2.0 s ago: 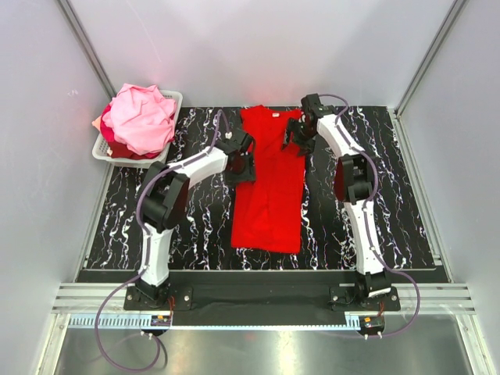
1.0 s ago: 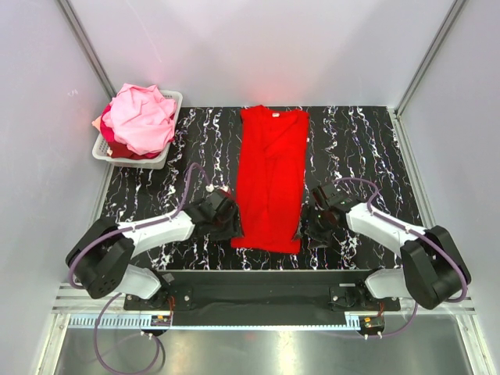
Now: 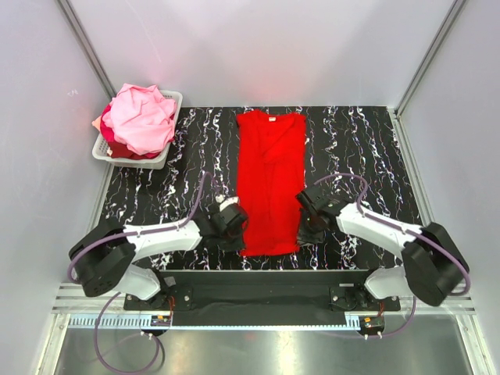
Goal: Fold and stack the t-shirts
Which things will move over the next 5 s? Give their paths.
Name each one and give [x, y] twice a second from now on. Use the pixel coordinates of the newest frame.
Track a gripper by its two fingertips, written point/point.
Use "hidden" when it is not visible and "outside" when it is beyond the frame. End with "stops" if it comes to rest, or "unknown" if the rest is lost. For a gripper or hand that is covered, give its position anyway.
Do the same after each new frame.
red t-shirt: [270, 184] [270, 193] [268, 182] [268, 174] stops
left gripper: [245, 248]/[240, 250] [250, 259]/[246, 262] [247, 223]/[243, 225] [242, 189]/[237, 190] [239, 177]/[235, 178] [236, 164]/[220, 168] [238, 192]/[217, 196] [242, 213]/[226, 217] [243, 216]/[231, 221] [243, 216]/[234, 220] [243, 218]/[237, 222]
right gripper: [298, 242]/[302, 245] [307, 244]/[311, 246] [301, 209]/[306, 212] [297, 172]/[302, 175] [296, 168]/[301, 170] [296, 158]/[311, 164] [300, 186]/[319, 195] [301, 206]/[315, 213] [301, 209]/[309, 213] stops

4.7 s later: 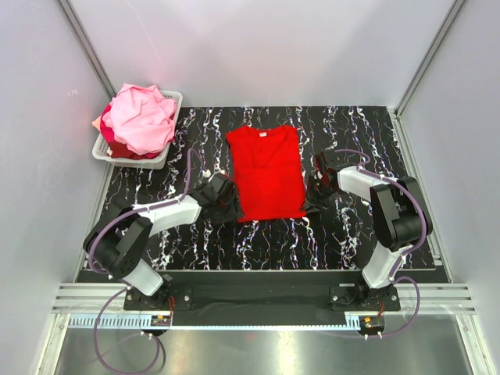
red t-shirt: [267, 173] [267, 177] [268, 193] [270, 200] [273, 197] [275, 192] [276, 190] [275, 188] stops
left gripper: [243, 216]/[237, 220] [242, 220]/[238, 224] [243, 236]/[239, 240] [240, 229]/[236, 232] [237, 204]/[233, 207] [237, 182]/[233, 185] [237, 178]/[232, 180] [237, 175]/[232, 177] [233, 164]/[217, 169] [239, 184]/[223, 192] [253, 198]/[237, 208]
right gripper: [302, 209]/[307, 213] [303, 210]/[308, 214] [306, 220]/[310, 224] [307, 209]/[311, 212] [305, 187]/[309, 191] [305, 170]/[309, 173] [304, 162]/[308, 165] [299, 159]/[304, 162] [300, 151]/[311, 160] [297, 176]/[311, 187] [291, 197]/[307, 208]

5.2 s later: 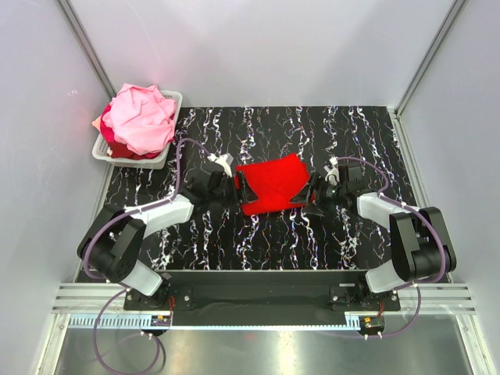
red t-shirt: [274, 186] [274, 186] [274, 186] [274, 186] [274, 186] [274, 187] [273, 191] [272, 194] stops
left gripper: [258, 198]/[241, 209] [258, 208]/[241, 219] [256, 213]/[241, 223] [255, 211]/[242, 222] [254, 208]/[243, 219] [253, 207]/[243, 218] [247, 208]/[238, 217] [241, 209]/[233, 216] [242, 210]/[231, 216] [247, 214]/[236, 220] [249, 209]/[236, 213]
right gripper: [290, 201]/[305, 211] [289, 200]/[304, 211] [288, 201]/[303, 212] [288, 202]/[303, 213] [288, 203]/[303, 214] [289, 202]/[302, 213] [290, 196]/[302, 206] [291, 190]/[301, 198] [291, 186]/[300, 192] [291, 195]/[298, 201] [291, 209]/[301, 216]

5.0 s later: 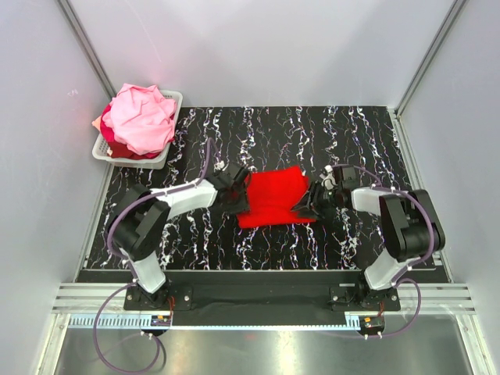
red t-shirt: [273, 198] [268, 197] [272, 193] [284, 182] [298, 170] [326, 152] [354, 135] [359, 130] [363, 127] [366, 124] [370, 122]
left gripper: [249, 209]/[236, 213] [240, 197]/[225, 199] [225, 188]/[209, 191] [204, 207]/[191, 212] [187, 223]/[177, 230] stops
right gripper: [291, 209]/[301, 216] [290, 184]/[308, 194] [296, 174]/[312, 183] [308, 165]/[318, 170] [321, 153]/[326, 156] [336, 131]/[345, 135] [351, 109]/[365, 113] [346, 112]/[361, 121] [341, 124]/[355, 136] [338, 131]/[353, 146] [334, 134]/[349, 149]

